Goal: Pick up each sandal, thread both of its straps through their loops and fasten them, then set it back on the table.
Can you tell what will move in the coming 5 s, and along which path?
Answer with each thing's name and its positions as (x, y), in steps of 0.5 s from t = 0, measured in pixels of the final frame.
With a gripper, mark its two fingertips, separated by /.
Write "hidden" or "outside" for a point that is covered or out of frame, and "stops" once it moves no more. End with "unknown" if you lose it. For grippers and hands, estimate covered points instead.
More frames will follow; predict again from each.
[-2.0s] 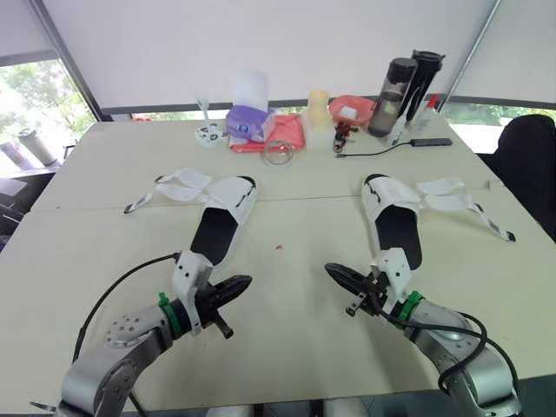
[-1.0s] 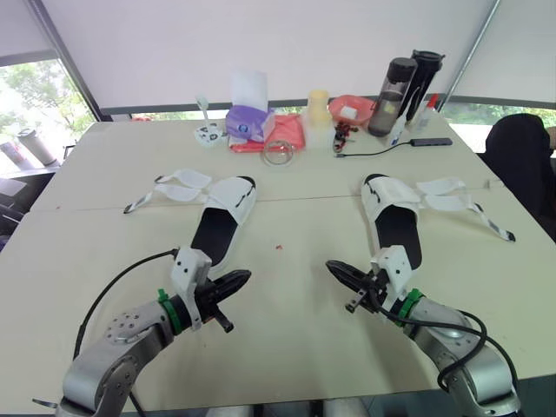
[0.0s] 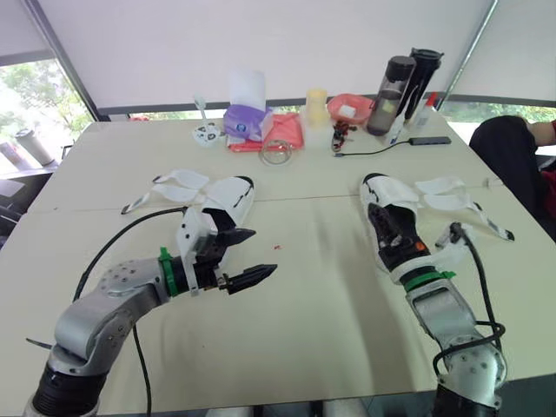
white and black strapped sandal: (399, 216) (393, 215) (389, 214) (386, 212) (379, 206) (355, 270) (351, 267) (350, 273) (349, 280) stops
left gripper: (256, 232)/(278, 265) (268, 234)/(288, 268) (273, 235)/(293, 270) (270, 239)/(290, 275) (271, 248)/(287, 290) (274, 267)/(286, 312) (273, 269)/(286, 313) (272, 268)/(285, 310) (270, 266)/(284, 307) (284, 285)/(285, 288) (300, 289)/(300, 292)
right gripper: (377, 214)/(369, 203) (384, 203)/(383, 187) (386, 194)/(389, 177) (376, 190)/(378, 178) (352, 189)/(348, 182) (327, 268)/(322, 266) (328, 268)/(324, 267) (335, 273)/(331, 271) (341, 277)/(337, 275) (379, 263)/(375, 274) (364, 221)/(362, 218)

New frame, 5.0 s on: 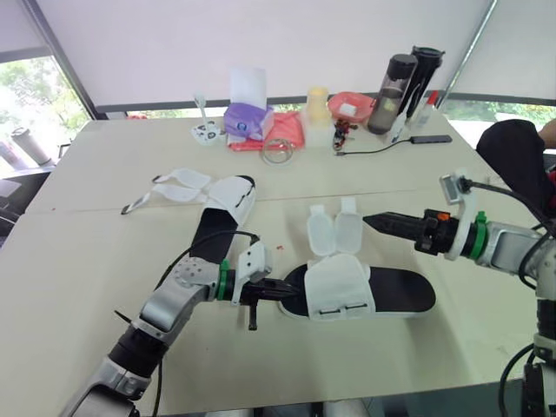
right gripper: (364, 221)/(362, 218) (354, 209)/(345, 197) (334, 199)/(327, 180) (334, 193)/(332, 190) (338, 247)/(334, 249) (341, 254)/(338, 232) (373, 246)/(392, 212) (363, 255)/(366, 250) (342, 266)/(330, 285) (326, 279)/(313, 297) (318, 281)/(316, 279)

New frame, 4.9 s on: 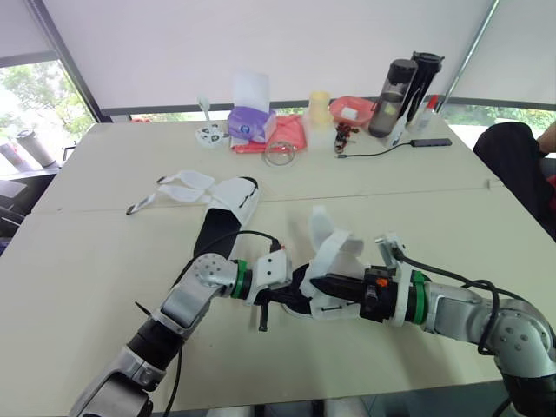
left gripper: (305, 298)/(304, 301) (307, 298)/(306, 301) (308, 296)/(307, 299) (308, 295)/(307, 297) (308, 294)/(307, 297) (308, 294)/(307, 296) (308, 293)/(307, 295) (308, 291)/(307, 294) (307, 290)/(307, 293) (307, 286)/(306, 288) (307, 281)/(307, 283)
right gripper: (312, 281)/(309, 280) (343, 279)/(340, 278) (358, 280)/(356, 280) (361, 283)/(359, 282) (358, 280)/(354, 281) (361, 271)/(352, 278) (356, 273)/(343, 284) (347, 283)/(342, 284) (347, 275)/(343, 273) (351, 287)/(349, 286) (351, 295)/(349, 294)

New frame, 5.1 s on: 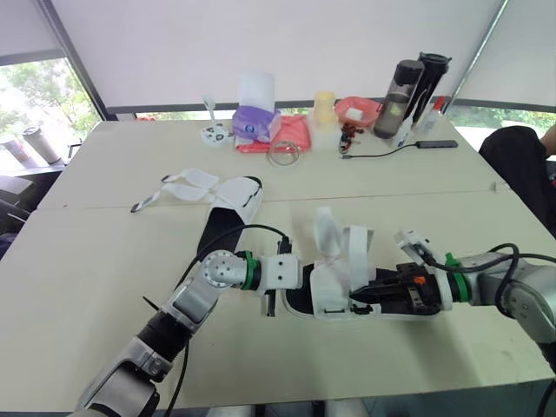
left gripper: (307, 280)/(307, 282) (307, 279)/(307, 281) (307, 279)/(307, 281) (306, 278)/(306, 281) (305, 278)/(305, 281) (305, 278)/(305, 281) (304, 282)/(304, 284) (303, 288)/(302, 291) (303, 292)/(302, 295) stops
right gripper: (351, 296)/(349, 295) (352, 308)/(349, 308) (367, 278)/(359, 307) (370, 313)/(363, 342) (368, 318)/(360, 345) (365, 316)/(355, 339) (362, 314)/(352, 331) (358, 314)/(351, 322) (354, 319)/(351, 321) (359, 354)/(357, 354) (363, 394)/(361, 394)

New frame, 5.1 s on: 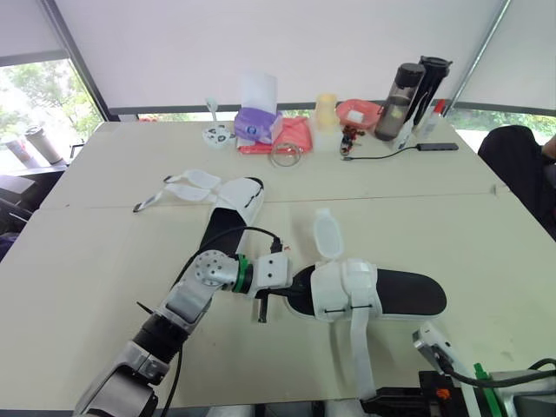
right gripper: (363, 402)/(361, 402) (362, 361)/(360, 360) (360, 320)/(358, 318) (359, 279)/(356, 276) (370, 249)/(360, 256) (366, 251)/(357, 263) (356, 264)/(351, 271) (346, 271)/(343, 274) (347, 249)/(344, 248) (351, 245)/(348, 243) (357, 247)/(355, 245)

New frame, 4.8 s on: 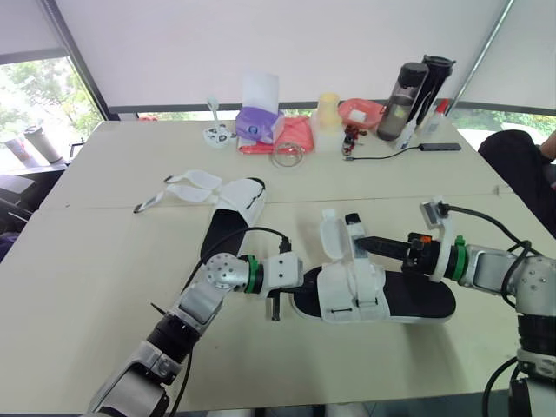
white and black strapped sandal: (369, 290) (369, 291) (367, 291) (369, 292) (369, 292) (368, 292) (368, 292) (365, 286) (361, 277) (373, 288) (375, 301)
left gripper: (313, 289)/(312, 292) (314, 289)/(313, 292) (314, 289)/(313, 292) (314, 289)/(313, 292) (314, 289)/(314, 292) (314, 289)/(314, 291) (310, 297)/(309, 299) (309, 300)/(308, 303) (312, 297)/(311, 299) stops
right gripper: (356, 242)/(354, 241) (359, 254)/(356, 252) (358, 259)/(355, 258) (364, 239)/(361, 237) (368, 231)/(356, 238) (364, 219)/(355, 222) (353, 220)/(346, 223) (341, 224)/(333, 228) (327, 219)/(323, 219) (328, 252)/(325, 253) (347, 254)/(344, 248)

